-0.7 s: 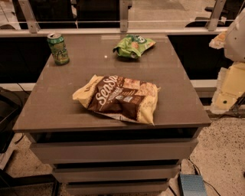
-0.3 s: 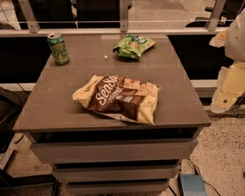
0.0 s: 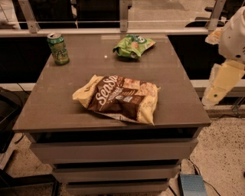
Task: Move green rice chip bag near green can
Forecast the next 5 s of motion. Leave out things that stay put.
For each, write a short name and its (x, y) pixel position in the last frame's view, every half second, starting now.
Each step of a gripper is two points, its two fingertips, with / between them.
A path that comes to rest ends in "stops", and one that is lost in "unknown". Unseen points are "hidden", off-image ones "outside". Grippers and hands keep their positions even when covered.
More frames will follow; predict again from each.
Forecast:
green rice chip bag: (134, 46) (134, 46) (134, 46) (134, 46) (134, 46) (134, 46) (134, 46) (134, 46) (133, 45) (131, 43) (122, 42)
robot gripper with yellow fingers: (206, 103)/(207, 40) (180, 85)/(185, 30) (165, 76)/(173, 26) (155, 72)/(165, 26) (146, 69)/(156, 25) (134, 67)/(151, 28) (126, 65)/(145, 30) (122, 61)/(140, 33) (123, 55)/(134, 38) (123, 51)/(131, 38) (115, 47)/(122, 37)

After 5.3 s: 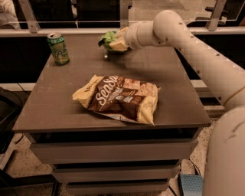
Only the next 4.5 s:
green rice chip bag: (116, 41) (103, 43) (89, 47) (80, 55) (75, 59) stops
green soda can: (59, 49) (59, 49) (59, 49) (53, 50) (48, 51) stops
robot gripper with yellow fingers: (110, 45)/(116, 36) (99, 47)/(103, 36) (86, 50)/(88, 39) (79, 58)/(81, 47) (74, 64)/(76, 52) (74, 65)/(76, 53) (74, 65)/(76, 53) (79, 71)/(82, 45) (85, 78)/(88, 36) (97, 72)/(102, 30)

